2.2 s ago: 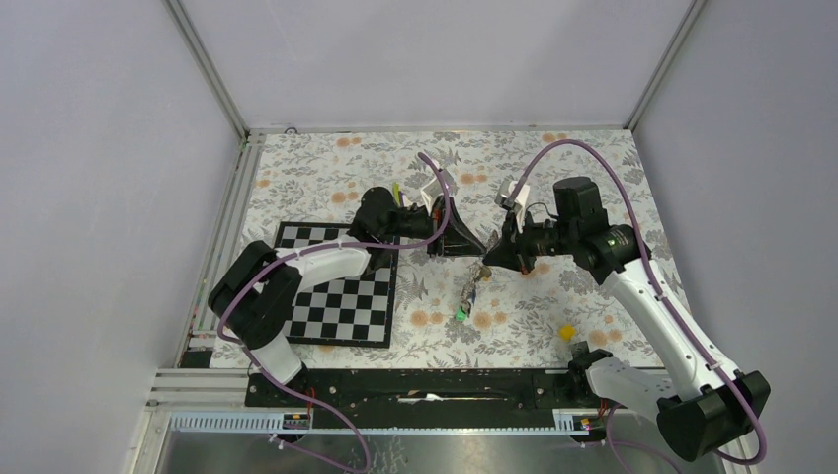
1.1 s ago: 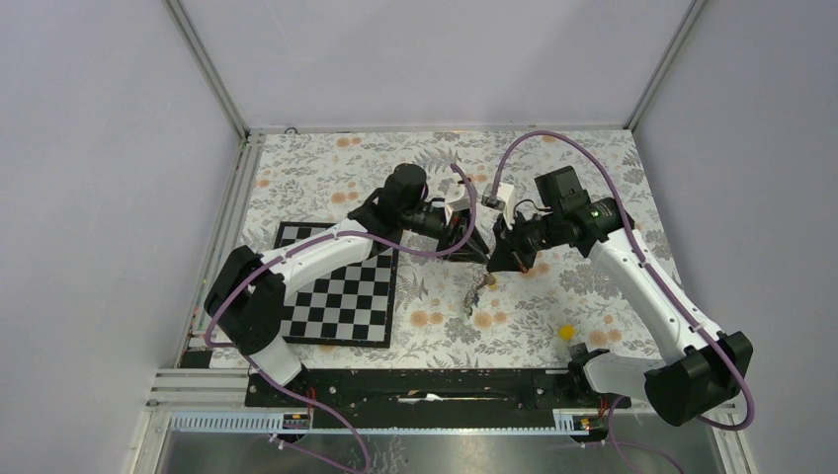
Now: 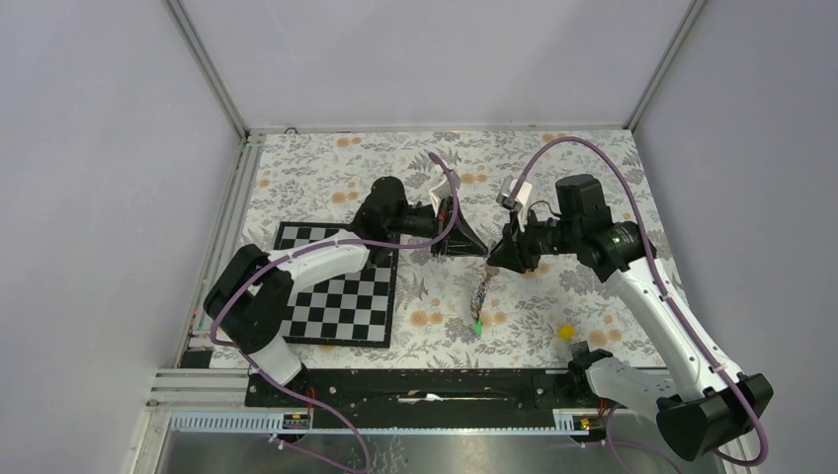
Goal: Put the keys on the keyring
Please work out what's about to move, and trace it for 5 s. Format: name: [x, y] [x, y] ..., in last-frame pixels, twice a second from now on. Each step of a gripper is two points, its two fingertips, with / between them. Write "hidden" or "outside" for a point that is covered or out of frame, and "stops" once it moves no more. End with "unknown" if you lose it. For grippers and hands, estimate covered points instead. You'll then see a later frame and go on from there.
key with green tag: [478, 327] [478, 309] [473, 301] [461, 313] [471, 306] [469, 310] [464, 316] [472, 312] [474, 314] [467, 322] [467, 318]

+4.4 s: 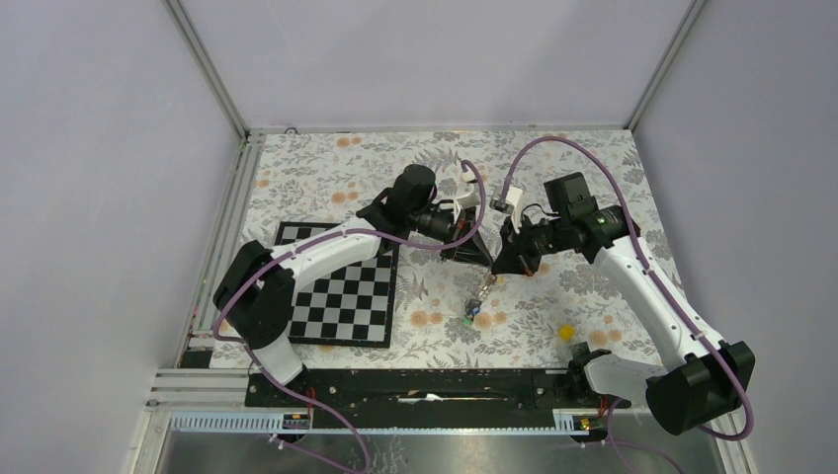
large metal keyring: [484, 282] [482, 277] [481, 274] [481, 268] [480, 262] [480, 266] [479, 270] [483, 275] stops
key with green tag: [467, 322] [467, 318] [466, 314] [463, 305] [462, 296] [471, 300] [480, 304] [485, 307] [482, 314] [470, 316] [468, 311]
key with blue tag: [474, 310] [478, 306] [481, 304] [474, 297] [467, 287] [475, 290] [483, 294] [488, 296] [484, 301] [471, 305] [472, 300]
key with yellow tag: [494, 280] [493, 281] [491, 281] [487, 273] [486, 265] [488, 267] [489, 269] [492, 270] stops
robot's left gripper: [493, 263]/[493, 263] [492, 260]/[492, 260] [492, 256]/[492, 256] [488, 250]/[488, 250] [485, 247]/[485, 247] [485, 250]/[485, 250] [485, 253]/[485, 253] [488, 253]/[487, 254] [492, 253]/[491, 260] [491, 263]/[491, 263] [489, 262]/[489, 262]
robot's right gripper: [492, 270]/[492, 270] [489, 269]/[490, 266] [485, 269]/[486, 264] [488, 272]/[492, 257] [491, 264]/[496, 250] [485, 260]/[488, 252] [484, 256]/[485, 255] [489, 257]/[489, 257] stops

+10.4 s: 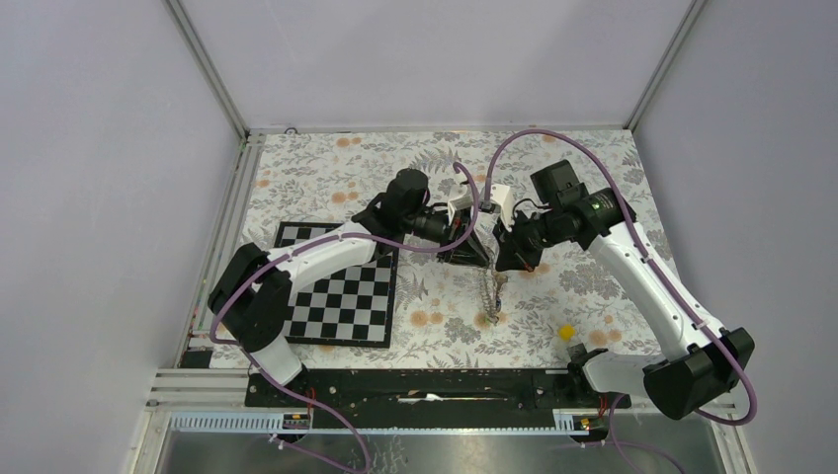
key with green tag: [494, 319] [491, 321] [491, 323] [487, 320] [482, 316] [477, 312] [471, 316] [474, 313] [481, 313] [486, 316] [491, 320]
key with blue tag: [498, 305] [497, 306] [496, 310] [493, 307] [488, 304] [483, 300] [480, 299] [481, 298] [487, 298] [494, 304] [495, 304]

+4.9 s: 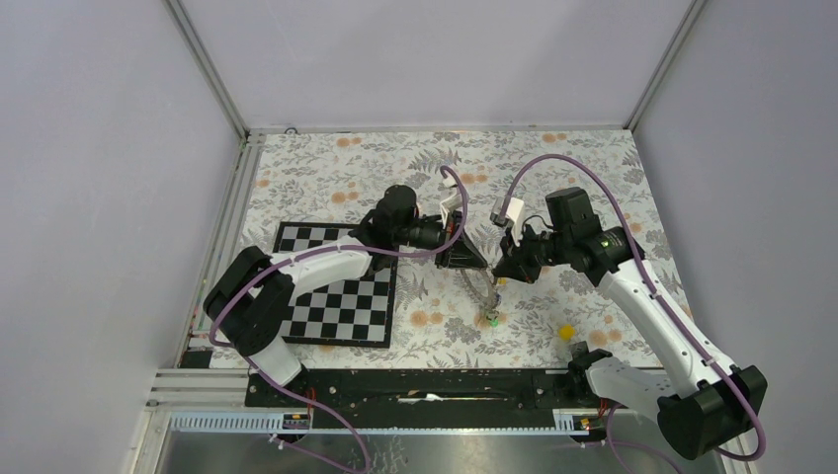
large metal keyring: [479, 283] [480, 285] [483, 285] [481, 289] [497, 286] [510, 283] [516, 279] [519, 274] stops
key with green tag: [491, 319] [495, 323] [500, 315] [480, 319] [478, 315] [480, 311] [484, 307] [487, 301] stops
key with blue tag: [495, 304] [499, 308] [498, 304] [473, 311] [479, 300] [488, 289] [496, 280] [500, 273] stops
key with yellow tag: [501, 282] [503, 279] [503, 279] [498, 278] [515, 274] [529, 262] [534, 250] [535, 242] [536, 237] hidden hidden
robot's left gripper: [488, 266]/[488, 266] [487, 269]/[487, 269] [491, 260]/[491, 268] [492, 256]/[490, 279] [480, 251]/[483, 278] [447, 240]/[457, 267] [425, 238]/[436, 271] [419, 235]/[431, 269] [413, 231]/[427, 265] [391, 201]/[416, 230] [354, 169]/[389, 186]
robot's right gripper: [494, 271]/[495, 271] [499, 268]/[500, 267] [496, 268]/[496, 268] [492, 266]/[492, 266] [505, 268]/[505, 267] [522, 254]/[522, 253] [527, 245]/[528, 245] [531, 238]/[531, 237] [532, 233]/[537, 218] [548, 223]/[572, 196] [536, 215]/[572, 200]

